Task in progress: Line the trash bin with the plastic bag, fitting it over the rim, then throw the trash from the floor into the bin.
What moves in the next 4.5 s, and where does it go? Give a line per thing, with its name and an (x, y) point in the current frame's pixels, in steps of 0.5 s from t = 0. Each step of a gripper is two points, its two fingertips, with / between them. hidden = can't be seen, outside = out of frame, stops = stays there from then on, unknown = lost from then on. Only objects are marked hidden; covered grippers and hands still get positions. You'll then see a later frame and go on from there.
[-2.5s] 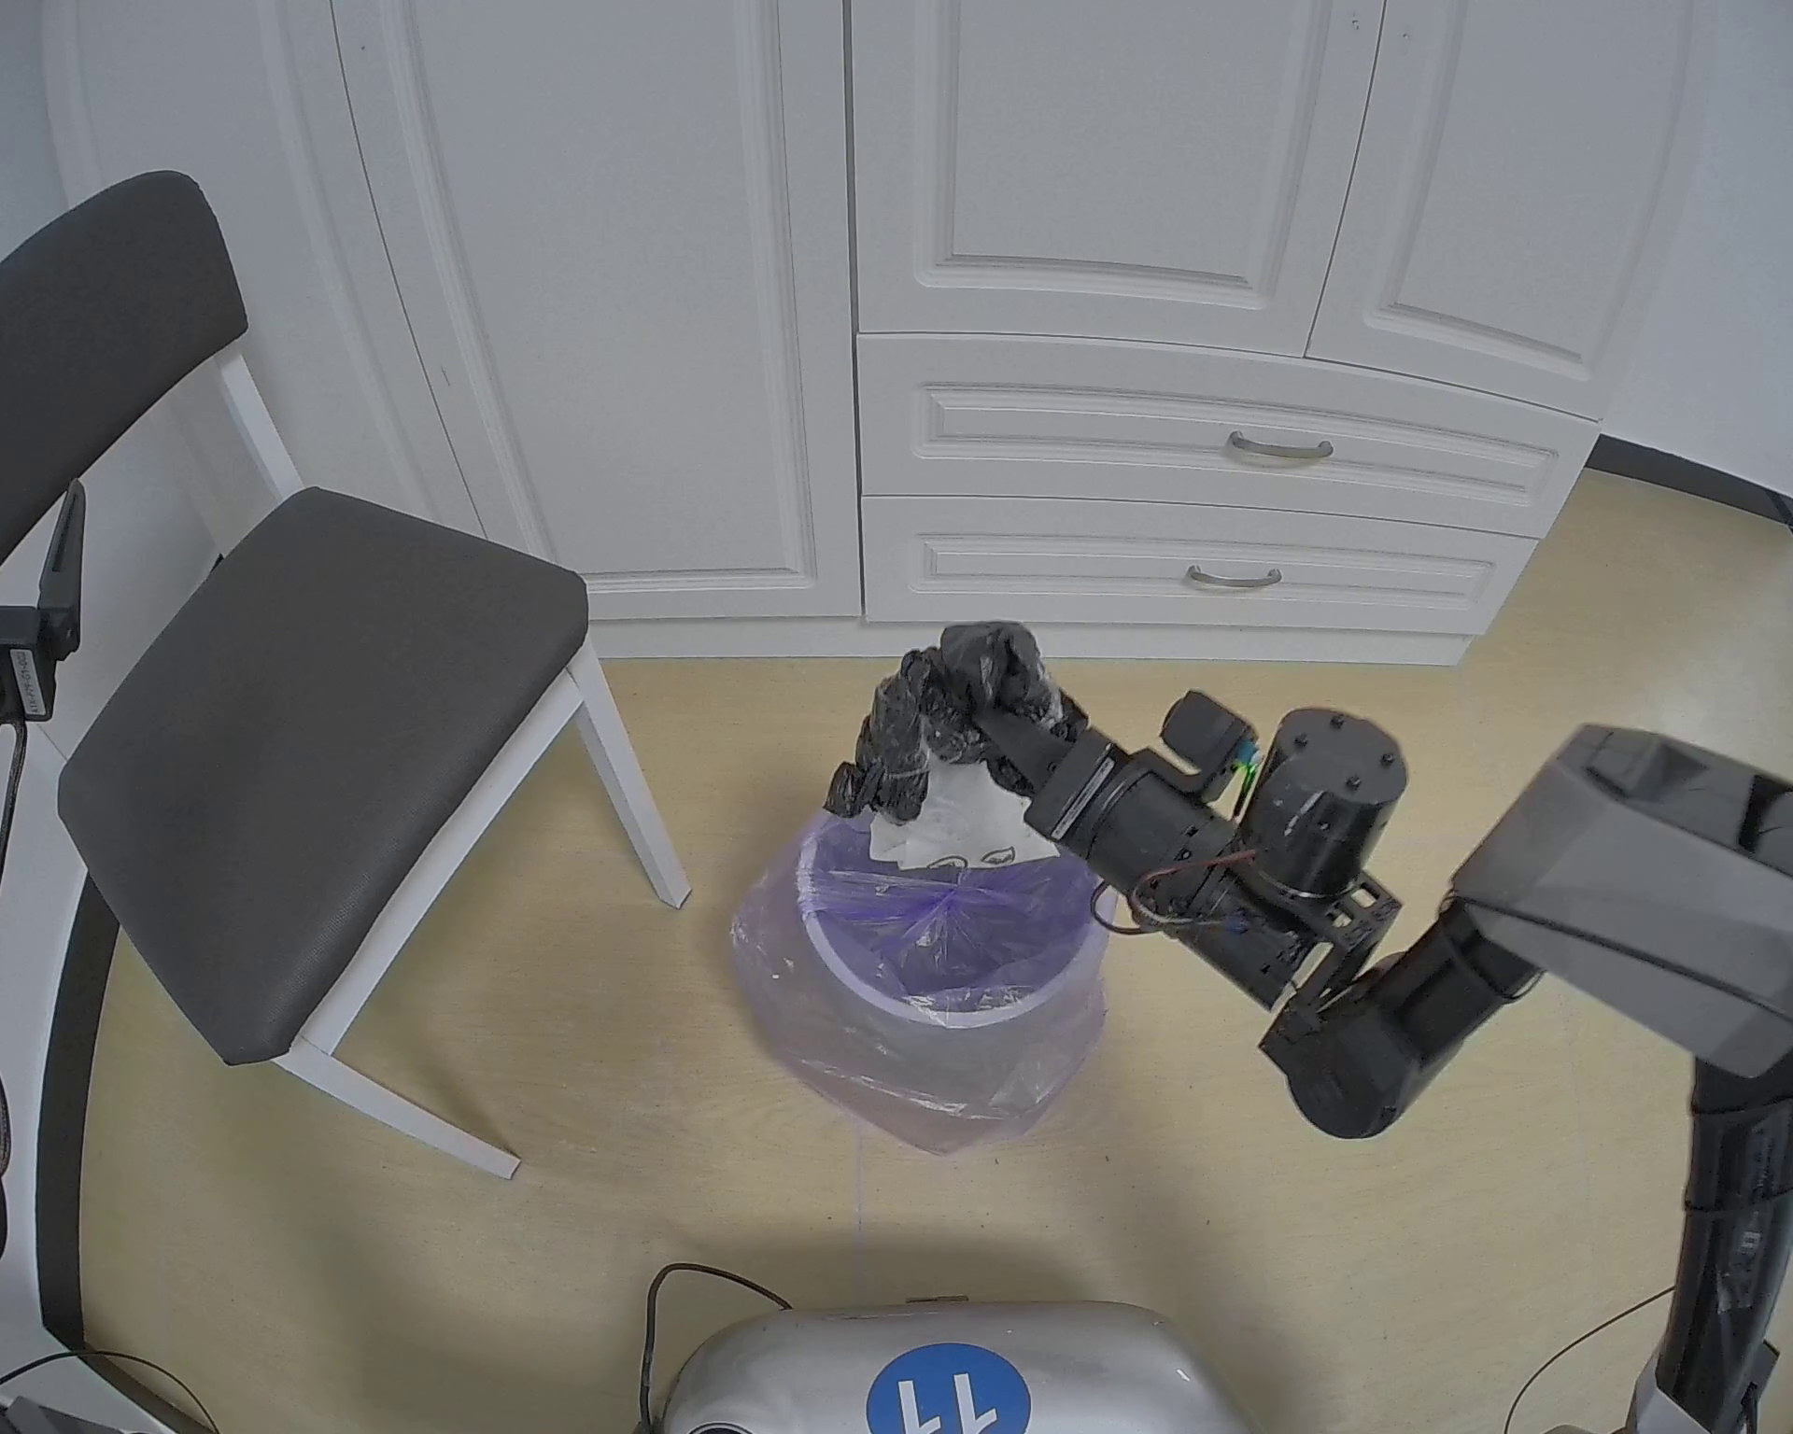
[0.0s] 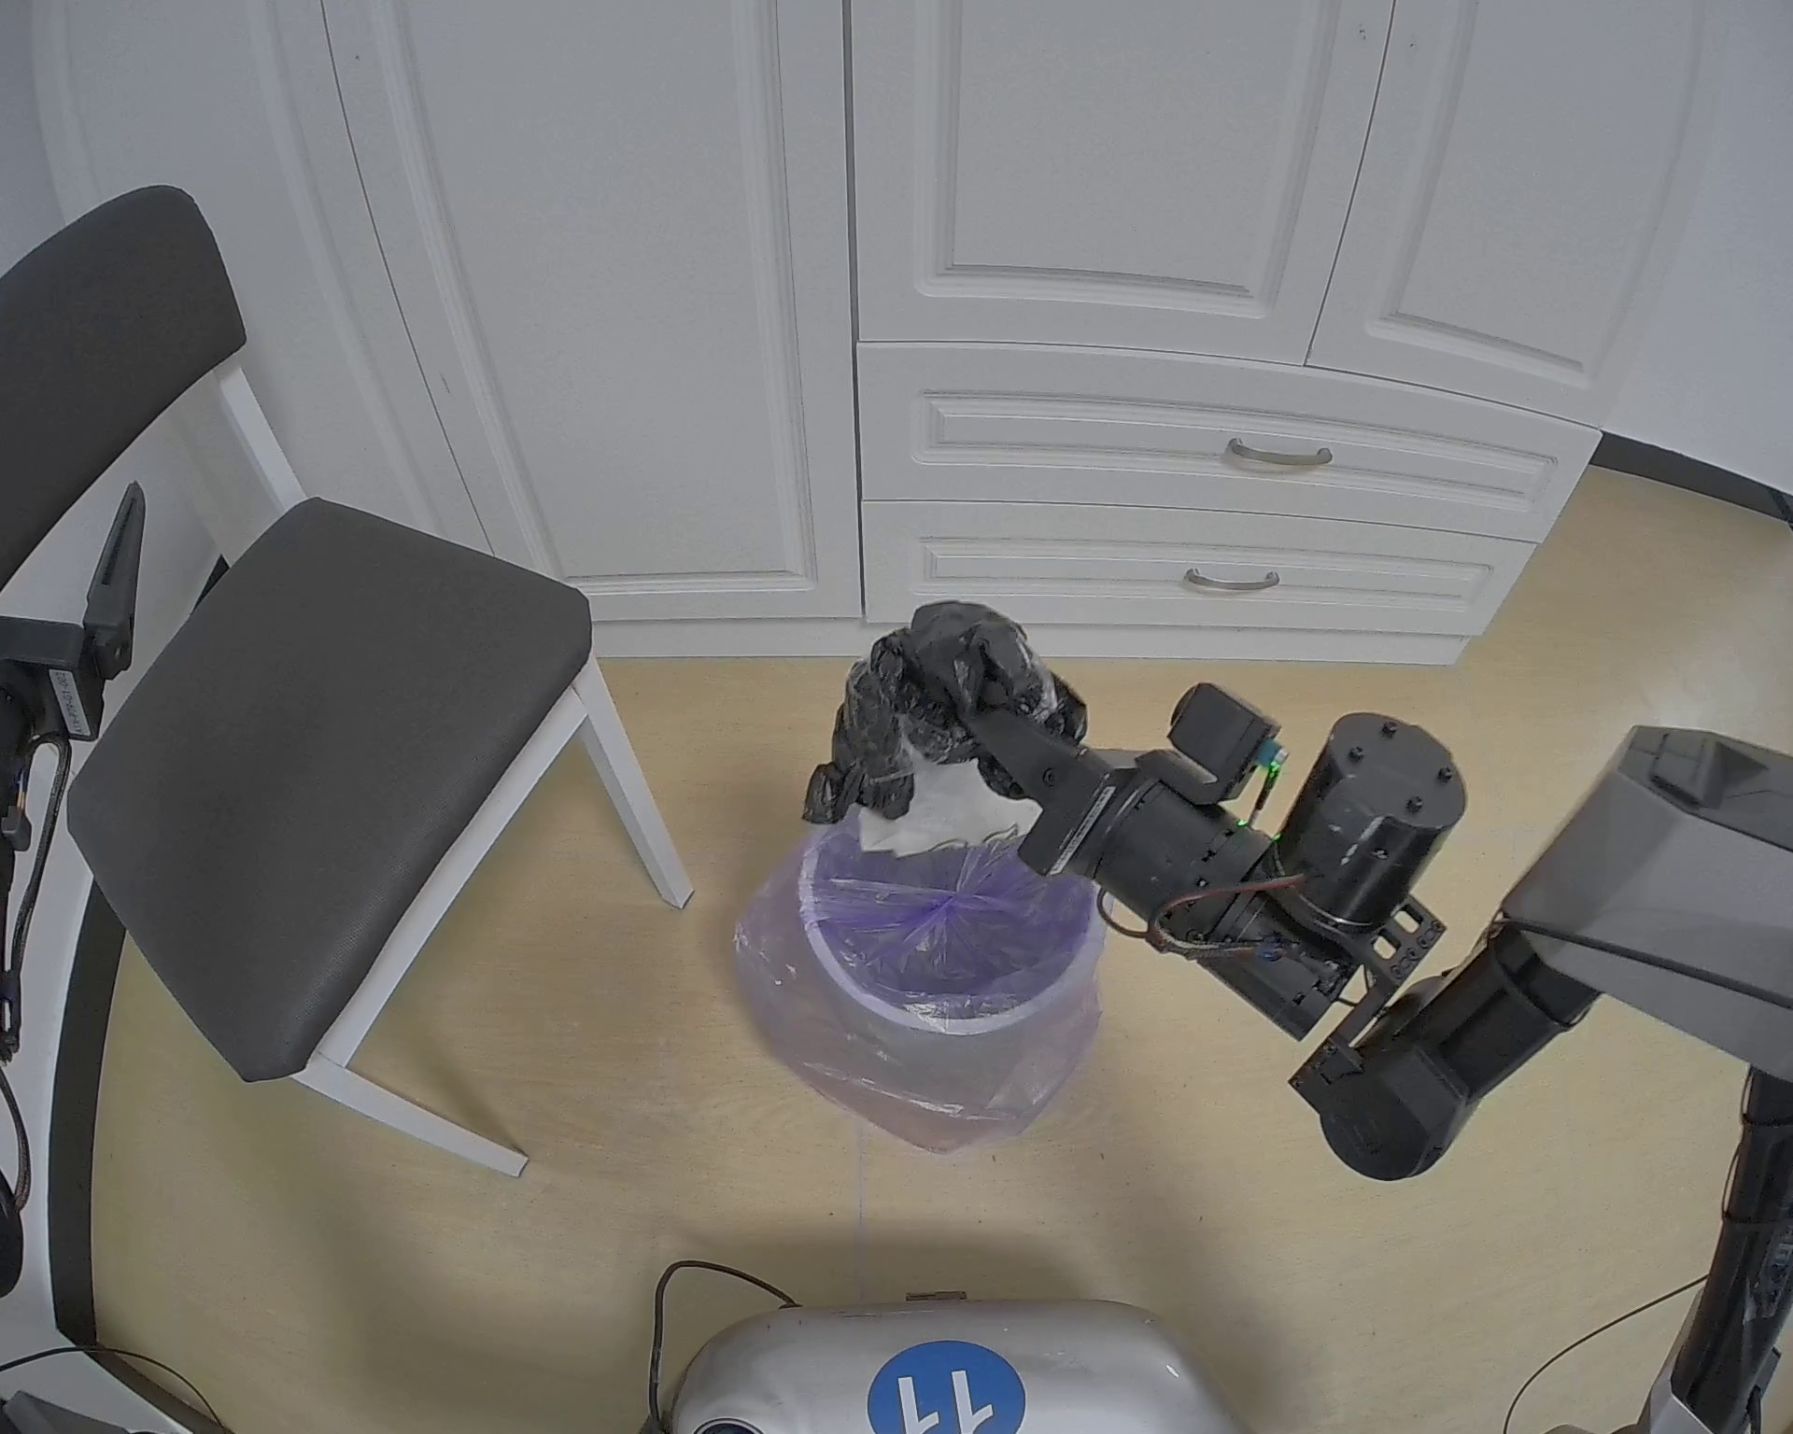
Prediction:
crumpled black and white plastic wrapper: (944, 728) (937, 801) (929, 874) (922, 947) stops
robot's left gripper: outside/(130, 501) outside/(135, 499) outside/(144, 505) outside/(168, 517) (132, 553)/(294, 585) (130, 635)/(264, 600) outside/(37, 635) outside (35, 1183)/(150, 1221) (71, 1203)/(197, 1262)
robot's right gripper: (969, 705)/(975, 706) (955, 813)/(960, 814) (948, 847)/(989, 852) (941, 833)/(1024, 828) (1076, 858)/(1180, 822) (1405, 754)/(1514, 743) (1735, 701)/outside outside (1705, 1181)/outside (1669, 1222)/(1767, 1144)

